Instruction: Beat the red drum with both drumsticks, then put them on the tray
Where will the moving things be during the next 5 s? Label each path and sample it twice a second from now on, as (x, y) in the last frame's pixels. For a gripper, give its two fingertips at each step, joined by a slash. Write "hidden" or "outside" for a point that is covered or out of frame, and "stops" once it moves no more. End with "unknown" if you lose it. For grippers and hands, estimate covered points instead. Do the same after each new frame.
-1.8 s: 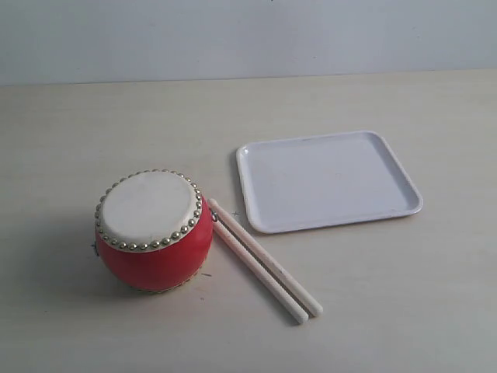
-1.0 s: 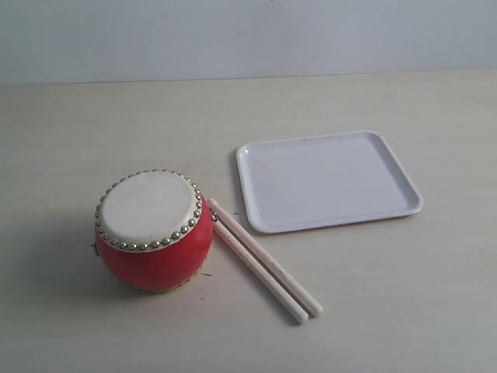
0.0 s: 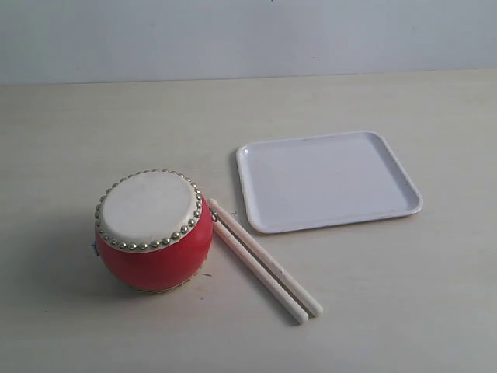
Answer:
robot's left gripper: outside outside outside (126, 97)/(126, 97) (277, 234)/(277, 234) (263, 251)/(263, 251) (273, 258)/(273, 258) (269, 254)/(269, 254) (280, 279)/(280, 278) (301, 251)/(301, 251) (265, 257)/(288, 235)

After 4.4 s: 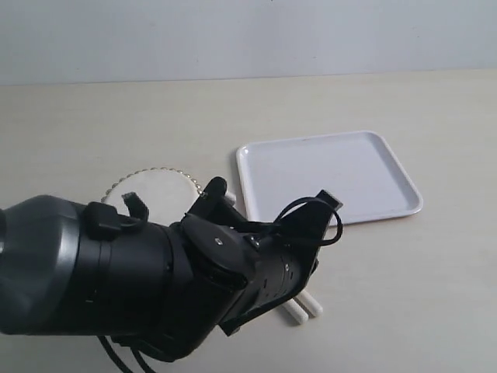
white wooden drumstick: (255, 266) (255, 266) (255, 266) (255, 266) (252, 267) (248, 268) (230, 275) (220, 279) stops
white wooden drumstick: (265, 257) (265, 257) (265, 257) (265, 257) (262, 259) (258, 262) (240, 272) (231, 278) stops
robot's left gripper: (305, 258)/(305, 258) (271, 250)/(291, 231) (244, 284)/(258, 268) (283, 247)/(283, 246) (301, 256)/(302, 255) (289, 278)/(290, 278) (268, 290)/(268, 290) (254, 284)/(255, 284) (169, 305)/(208, 275) (173, 317)/(205, 293) (200, 311)/(232, 290)

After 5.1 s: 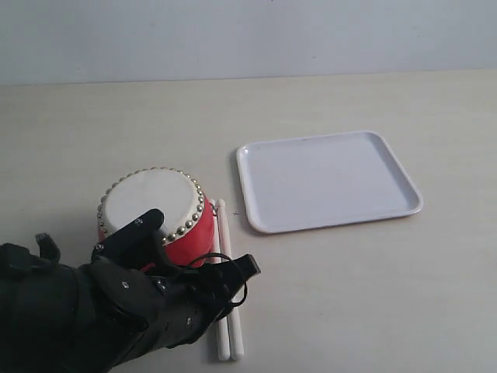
white wooden drumstick: (219, 279) (219, 279) (222, 278) (222, 278) (221, 278) (220, 279) (218, 279) (219, 268) (221, 222) (201, 177) (155, 104)
white wooden drumstick: (230, 278) (230, 278) (241, 277) (249, 277) stops
robot's left gripper: (198, 310)/(227, 293) (195, 305)/(223, 293) (209, 297)/(237, 288) (210, 298)/(238, 290) (206, 304)/(234, 297) (206, 305)/(235, 298) (213, 303)/(227, 300) (213, 290)/(227, 287) (217, 246)/(232, 241) (200, 205)/(216, 200) (149, 133)/(169, 126)

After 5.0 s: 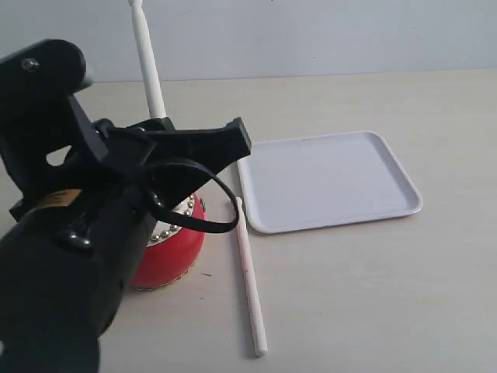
white wooden drumstick: (155, 104) (136, 69) (132, 62) (132, 62) (149, 65) (230, 73) (240, 49) (253, 31) (291, 29) (313, 46) (253, 79)
robot's left gripper: (149, 133)/(169, 126) (126, 104)/(146, 95) (126, 105)/(145, 96) (126, 105)/(145, 96) (128, 96)/(148, 89) (216, 110)/(237, 108) (209, 45)/(228, 45) (236, 38)/(256, 42) (267, 33)/(288, 38) (295, 54)/(315, 63) (232, 78)/(248, 90)

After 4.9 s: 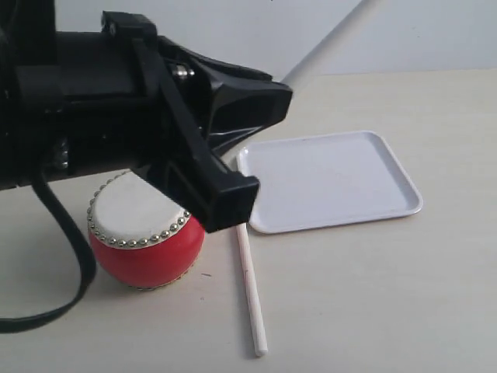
white wooden drumstick: (294, 82) (92, 68) (79, 96) (66, 123) (56, 145) stops
robot's left gripper: (268, 85)/(285, 98) (71, 70)/(86, 79) (20, 166)/(34, 174) (22, 173)/(36, 181) stops
robot's right gripper: outside outside outside outside outside outside outside (405, 111)/(405, 111) (313, 205)/(314, 205) (298, 252)/(316, 245) (241, 259)/(264, 252)

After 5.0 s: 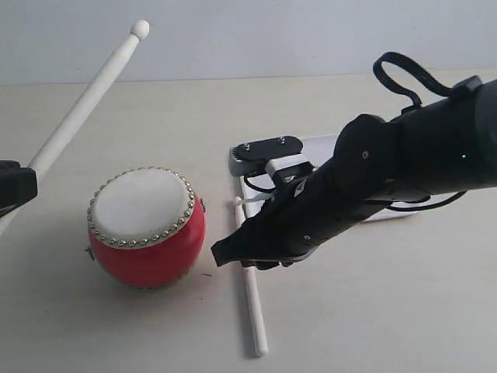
white wooden drumstick: (56, 145) (56, 145) (56, 145) (56, 145) (56, 145) (48, 186) (63, 258) (72, 243) (58, 265) (54, 250) (33, 249)
white wooden drumstick: (249, 277) (250, 276) (251, 274) (253, 275) (245, 228) (257, 206) (263, 212) (246, 234) (212, 202) (214, 233) (213, 230)
robot's left gripper: (23, 172)/(36, 180) (23, 172)/(36, 180) (23, 172)/(36, 180) (23, 172)/(36, 180) (23, 172)/(36, 180) (14, 210)/(28, 218) (37, 279)/(52, 284) (57, 273)/(71, 277) (19, 296)/(34, 301) (36, 286)/(50, 291) (2, 267)/(18, 272)
robot's right gripper: (241, 259)/(264, 252) (244, 282)/(267, 275) (244, 279)/(263, 274) (248, 276)/(259, 273) (238, 231)/(250, 226) (252, 206)/(263, 199) (263, 221)/(274, 212) (252, 264)/(262, 256) (206, 207)/(217, 199) (207, 225)/(218, 218) (218, 261)/(227, 254)

